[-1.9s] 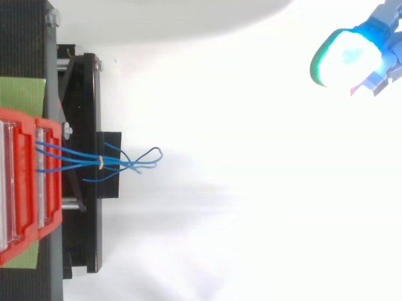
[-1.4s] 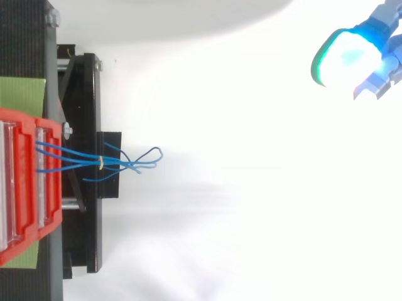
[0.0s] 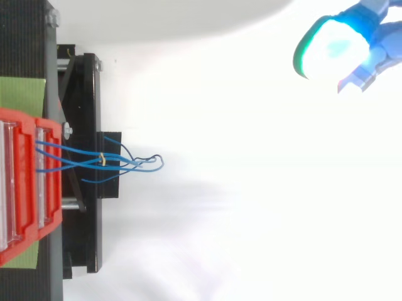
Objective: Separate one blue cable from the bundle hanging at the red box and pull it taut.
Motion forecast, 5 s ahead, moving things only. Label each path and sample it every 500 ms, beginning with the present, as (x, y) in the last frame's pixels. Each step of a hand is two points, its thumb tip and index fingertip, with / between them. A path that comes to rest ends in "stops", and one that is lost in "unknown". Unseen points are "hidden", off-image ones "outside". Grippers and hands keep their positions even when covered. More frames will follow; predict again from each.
blue cable: (102, 154) (102, 154) (102, 154) (102, 154) (102, 154) (102, 154) (104, 159) (104, 165) (104, 158) (106, 156) (113, 177)
blue cable: (109, 168) (109, 168) (109, 168) (109, 168) (109, 168) (109, 168) (109, 169) (109, 173) (109, 172) (110, 173) (109, 197)
blue cable: (99, 160) (99, 160) (99, 160) (99, 160) (99, 160) (99, 159) (100, 161) (102, 171) (103, 168) (105, 170) (114, 191)
yellow rubber band: (102, 159) (102, 159) (102, 159) (102, 159) (102, 159) (102, 159) (103, 162) (104, 168) (104, 163) (110, 162) hidden
robot hand: (401, 85)/(315, 73) (381, 87)/(285, 75) (272, 114)/(214, 93) (190, 134)/(159, 110) (152, 163)/(123, 138) (122, 206)/(89, 176) (119, 214)/(84, 184) (123, 229)/(87, 198) (122, 208)/(93, 186) (121, 202)/(96, 183) (122, 222)/(96, 206)

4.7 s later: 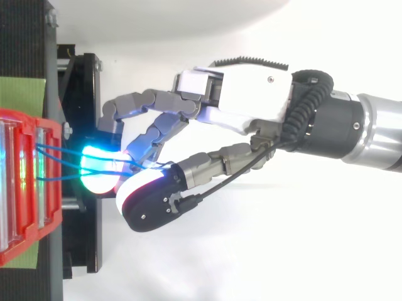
blue cable: (108, 159) (116, 189) (118, 191) (123, 183) (127, 174) (126, 169) (125, 164) (124, 160) stops
blue cable: (111, 174) (108, 213) (109, 213) (110, 206) (111, 200) (110, 204) (108, 212) (106, 220) (104, 224) (104, 223) (105, 219)
blue cable: (107, 172) (118, 203) (123, 211) (126, 203) (128, 194) (128, 190) (127, 186) (126, 182) (129, 201) stops
robot hand: (121, 209)/(96, 187) (122, 230)/(97, 218) (135, 246)/(119, 230) (134, 234)/(122, 221) (134, 226)/(125, 213) (134, 219)/(128, 207) (132, 205)/(132, 200) (129, 191)/(136, 193) (147, 218)/(137, 194) (126, 162)/(131, 193) (132, 189)/(133, 190)

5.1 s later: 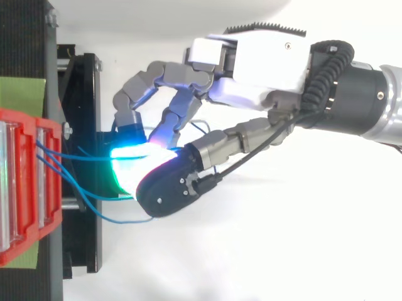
blue cable: (106, 218) (107, 208) (106, 206) (106, 205) (107, 204) (107, 202) (106, 201) (107, 197) (109, 192) (109, 195) (109, 196)
blue cable: (131, 198) (136, 191) (135, 189) (132, 190) (130, 190) (130, 191) (130, 192) (127, 194) stops
robot hand: (133, 194)/(133, 189) (122, 152)/(138, 178) (122, 154)/(136, 176) (126, 161)/(136, 176) (130, 168)/(136, 178) (130, 173)/(137, 179) (129, 174)/(137, 179) (130, 168)/(137, 176) stops

